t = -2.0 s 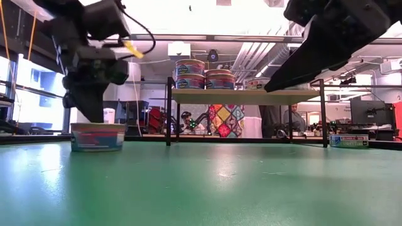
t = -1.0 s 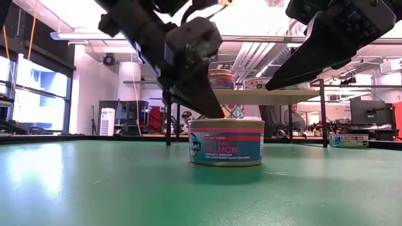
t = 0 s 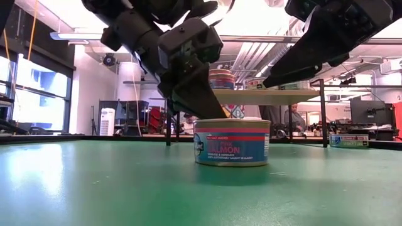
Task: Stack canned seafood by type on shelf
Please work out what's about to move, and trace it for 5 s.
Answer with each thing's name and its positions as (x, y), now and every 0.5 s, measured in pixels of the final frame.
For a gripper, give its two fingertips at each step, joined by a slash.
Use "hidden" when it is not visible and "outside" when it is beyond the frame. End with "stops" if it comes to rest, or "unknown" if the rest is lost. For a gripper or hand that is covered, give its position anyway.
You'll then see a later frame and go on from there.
blue and pink salmon can: (232, 143) (234, 129) (220, 126) (221, 126) (219, 126) (219, 110) (226, 52) (222, 55) (221, 61) (220, 67) (220, 67)
robot's left gripper: (220, 132)/(220, 132) (217, 140)/(217, 140) (211, 147)/(211, 147) (215, 143)/(215, 143) (207, 148)/(207, 148) (152, 152)/(152, 152) (143, 156)/(143, 156) (151, 152)/(151, 152) (153, 151)/(153, 151) (153, 150)/(153, 150) (161, 146)/(161, 146)
robot's right gripper: (272, 74)/(265, 85) (284, 94)/(267, 100) (273, 98)/(256, 86) (236, 94)/(222, 92) (234, 103)/(213, 101) (222, 105)/(211, 103) (225, 37)/(224, 23) (218, 56)/(217, 45) (218, 66)/(218, 54) (219, 57)/(219, 45) (288, 55)/(277, 59)

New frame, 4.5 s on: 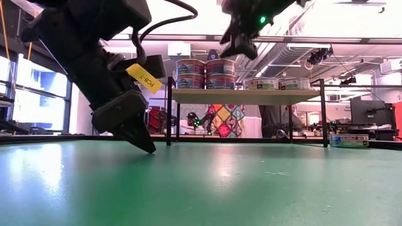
green and white tuna can: (349, 141) (349, 141) (349, 141) (349, 141) (349, 141) (349, 141) (349, 141) (349, 141) (351, 141) (322, 143) (264, 145)
robot's left gripper: (153, 150)/(153, 150) (161, 146)/(161, 146) (177, 136)/(177, 136) (178, 136)/(178, 136) (180, 135)/(180, 135) (179, 136)/(179, 136) (179, 136)/(179, 136) (179, 136)/(179, 136) (179, 137)/(179, 137) (180, 137)/(180, 137) (228, 85)/(228, 85)
robot's right gripper: (219, 57)/(219, 45) (288, 55)/(277, 59) (367, 115)/(366, 112) (357, 126)/(357, 125) (361, 138)/(361, 138) (359, 138)/(359, 138) (355, 126)/(355, 126) (357, 136)/(357, 136) (356, 137)/(356, 137) (346, 141)/(346, 141) (253, 121)/(253, 121)

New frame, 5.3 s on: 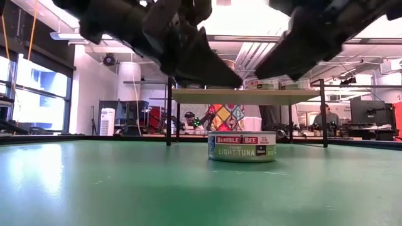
green and white tuna can: (242, 146) (244, 146) (245, 146) (246, 146) (246, 146) (246, 145) (235, 139) (223, 132) (217, 137) (219, 142) (224, 145)
robot's left gripper: (240, 83)/(240, 83) (231, 120)/(231, 120) (235, 129)/(235, 129) (239, 121)/(239, 121) (239, 131)/(239, 131) (235, 141)/(235, 141) (221, 155)/(221, 155) (222, 153)/(222, 153) (225, 117)/(225, 117) (222, 140)/(222, 140) (232, 127)/(232, 127)
robot's right gripper: (254, 78)/(254, 78) (278, 86)/(278, 86) (278, 88)/(278, 88) (278, 87)/(278, 87) (278, 87)/(278, 87) (278, 87)/(278, 87) (278, 87)/(278, 87) (262, 98)/(260, 98) (261, 124)/(260, 117) (278, 117)/(275, 112) (282, 116)/(278, 112)

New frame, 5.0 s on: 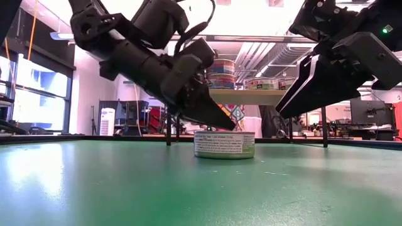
robot's left gripper: (232, 127)/(232, 127) (229, 137)/(229, 137) (227, 143)/(227, 143) (231, 126)/(231, 126) (228, 131)/(228, 131) (230, 132)/(230, 132) (234, 136)/(234, 136) (230, 129)/(230, 129) (230, 124)/(230, 124) (227, 133)/(227, 133) (229, 142)/(229, 142)
robot's right gripper: (282, 116)/(278, 112) (280, 113)/(276, 110) (257, 126)/(250, 114) (254, 139)/(245, 133) (256, 139)/(247, 135) (256, 139)/(247, 135) (261, 139)/(250, 134) (285, 95)/(272, 96) (287, 97)/(275, 97) (287, 97)/(276, 98) (284, 117)/(272, 112)

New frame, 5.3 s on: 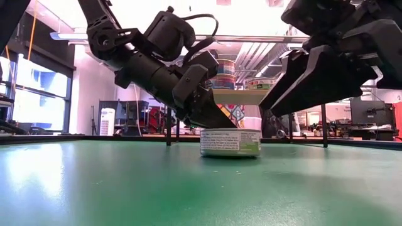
green and white tuna can: (231, 143) (231, 140) (238, 141) (246, 141) (231, 141) (226, 142) (222, 143) stops
robot's left gripper: (228, 144)/(228, 144) (227, 146)/(227, 146) (217, 155)/(217, 155) (221, 151)/(221, 151) (226, 110)/(226, 110) (227, 113)/(227, 113) (210, 132)/(210, 132) (208, 135)/(208, 135) (205, 138)/(205, 138) (201, 143)/(201, 143) (200, 133)/(200, 133)
robot's right gripper: (273, 114)/(263, 109) (273, 113)/(263, 109) (267, 110)/(259, 104) (268, 123)/(267, 115) (238, 140)/(235, 138) (256, 126)/(245, 127) (258, 125)/(246, 125) (257, 123)/(245, 123) (269, 108)/(259, 106) (269, 114)/(260, 112) (269, 126)/(261, 122)

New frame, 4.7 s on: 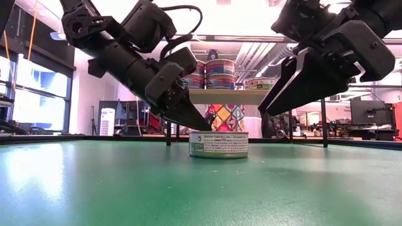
green and white tuna can: (219, 144) (221, 145) (223, 145) (219, 146) (208, 146) (201, 140) (193, 136) (175, 143) (185, 144) (183, 144) (184, 140)
robot's left gripper: (200, 144)/(200, 144) (199, 123)/(199, 123) (193, 147)/(193, 147) (185, 152)/(185, 152) (182, 154)/(182, 154) (191, 146)/(191, 146) (195, 129)/(195, 129) (170, 113)/(170, 113) (166, 144)/(166, 144) (172, 132)/(172, 132) (166, 144)/(166, 144)
robot's right gripper: (268, 114)/(261, 112) (267, 125)/(260, 121) (267, 126)/(261, 122) (258, 155)/(254, 147) (226, 159)/(226, 152) (220, 136)/(222, 136) (209, 123)/(216, 129) (198, 113)/(207, 122) (203, 115)/(209, 124) (206, 118)/(211, 126) (214, 102)/(216, 109)

